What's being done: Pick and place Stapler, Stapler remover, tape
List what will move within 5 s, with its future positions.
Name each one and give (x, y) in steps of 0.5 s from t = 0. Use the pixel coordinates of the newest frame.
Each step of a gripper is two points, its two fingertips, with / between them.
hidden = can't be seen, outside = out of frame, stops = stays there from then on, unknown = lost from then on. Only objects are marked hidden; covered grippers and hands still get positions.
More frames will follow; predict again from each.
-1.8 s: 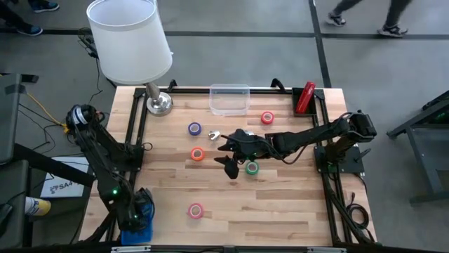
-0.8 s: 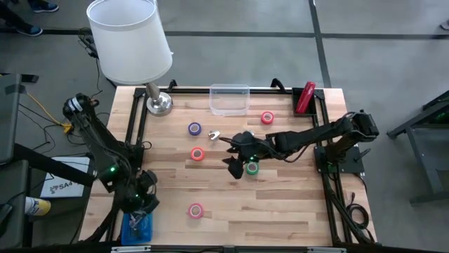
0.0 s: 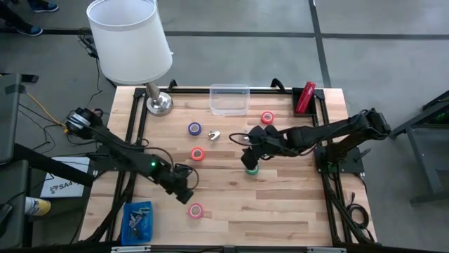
pink tape roll: (196, 211) (196, 211) (196, 211) (196, 211) (196, 211) (196, 211) hidden hidden (219, 166) (225, 162) (235, 156)
robot's left gripper: (180, 192)/(187, 198) (185, 193)/(192, 201) (187, 198)/(193, 206) (187, 200)/(193, 208) (188, 203)/(193, 211) (188, 202)/(192, 207) (190, 205)/(191, 206) (203, 187)/(204, 189) (213, 166)/(214, 168) (223, 148)/(224, 150) (235, 146)/(236, 148)
robot's right gripper: (243, 150)/(249, 143) (245, 151)/(252, 143) (249, 155)/(256, 147) (250, 155)/(257, 147) (250, 155)/(257, 147) (250, 155)/(257, 147) (250, 155)/(257, 148) (251, 163)/(258, 154) (254, 167)/(260, 158) (248, 164)/(254, 153) (246, 164)/(250, 151)

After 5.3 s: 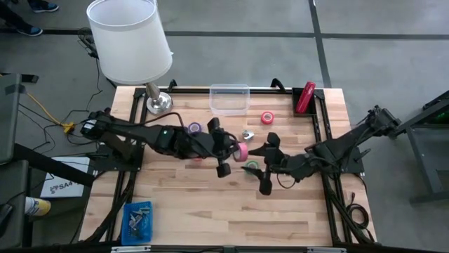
pink tape roll: (241, 152) (242, 152) (244, 149) (244, 142) (245, 134) hidden hidden hidden hidden (235, 103) (228, 103)
robot's left gripper: (241, 143)/(242, 145) (245, 141)/(245, 143) (245, 143)/(246, 145) (242, 138)/(244, 149) (214, 119)/(218, 130) (193, 109)/(197, 120) (178, 103)/(182, 113) (167, 90)/(172, 100) stops
robot's right gripper: (242, 166)/(244, 153) (239, 165)/(240, 155) (239, 162)/(239, 159) (240, 159)/(240, 157) (239, 140)/(239, 139) (232, 108)/(233, 107) (226, 99)/(227, 99) (233, 93)/(235, 94) (234, 94)/(237, 95) (232, 95)/(239, 96) (230, 102)/(237, 103)

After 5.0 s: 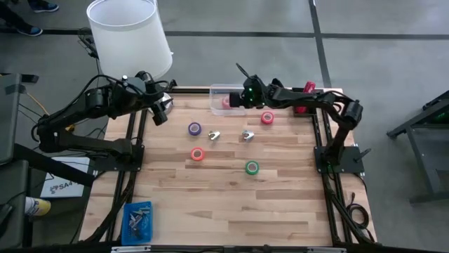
green tape roll: (252, 167) (252, 167) hidden hidden hidden hidden hidden hidden (233, 153) (226, 124) (237, 99)
robot's left gripper: (168, 88)/(172, 98) (168, 92)/(173, 101) (170, 95)/(175, 104) (171, 97)/(175, 105) (171, 97)/(175, 105) (169, 99)/(174, 107) (169, 99)/(174, 107) (169, 99)/(174, 107) (172, 99)/(176, 108) stops
robot's right gripper: (230, 102)/(237, 103) (241, 123)/(247, 122) (247, 155)/(251, 150) (252, 177)/(254, 166) (253, 183)/(253, 171) (250, 179)/(251, 168) (249, 178)/(251, 171) (249, 176)/(249, 174) (231, 159)/(231, 158) (221, 128)/(222, 127) (233, 97)/(234, 97)

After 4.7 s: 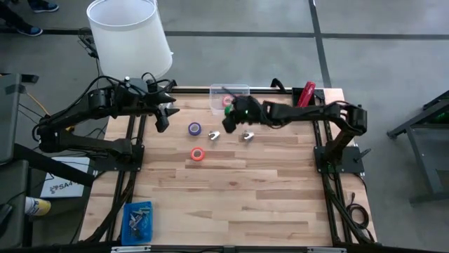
green tape roll: (231, 111) (241, 91) hidden hidden hidden hidden (236, 106) stops
robot's right gripper: (225, 115)/(226, 114) (237, 93)/(238, 92) (235, 96)/(236, 95) (233, 98)/(236, 97) (232, 100)/(238, 98) (231, 109)/(236, 107) (247, 123)/(250, 117) (256, 135)/(254, 124) (252, 140)/(249, 129) (248, 142)/(245, 131) (248, 139)/(247, 133)

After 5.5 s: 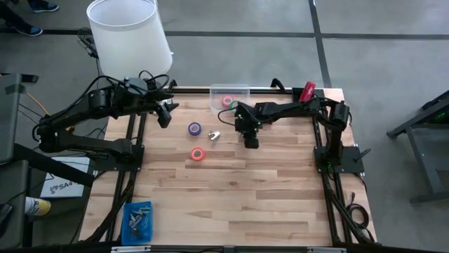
silver staple remover: (246, 135) (226, 131) (222, 122) (221, 112) (221, 103) stops
robot's left gripper: (173, 95)/(178, 103) (176, 97)/(181, 104) (187, 98)/(191, 106) (209, 100)/(210, 109) (218, 104)/(218, 113) (219, 100)/(220, 115) (220, 100)/(221, 113) (221, 102)/(221, 113) (222, 103)/(223, 111) stops
robot's right gripper: (244, 137)/(244, 134) (225, 137)/(225, 134) (217, 114)/(216, 110) (219, 104)/(219, 100) stops

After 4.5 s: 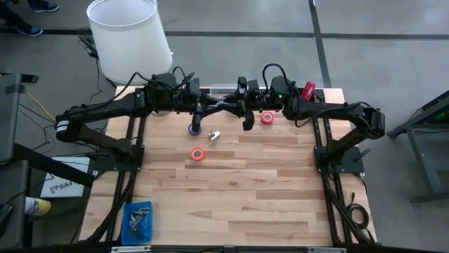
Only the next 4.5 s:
silver staple remover: (220, 103) (220, 103) (220, 105) (220, 106) (203, 125) (181, 147) (168, 160) hidden hidden hidden
robot's left gripper: (222, 105)/(223, 109) (222, 105)/(222, 109) (222, 106)/(222, 110) (220, 107)/(221, 112) (209, 119)/(209, 122) (179, 149)/(179, 153) (162, 167)/(162, 171) (154, 179)/(155, 182) (142, 202)/(144, 206) (131, 221)/(132, 226)
robot's right gripper: (219, 106)/(218, 101) (219, 107)/(218, 101) (219, 106)/(218, 99) (227, 99)/(226, 89) (227, 99)/(227, 89) (228, 97)/(230, 88) (230, 96)/(232, 88) (235, 88)/(238, 80) (238, 83)/(242, 75) (238, 85)/(242, 77)

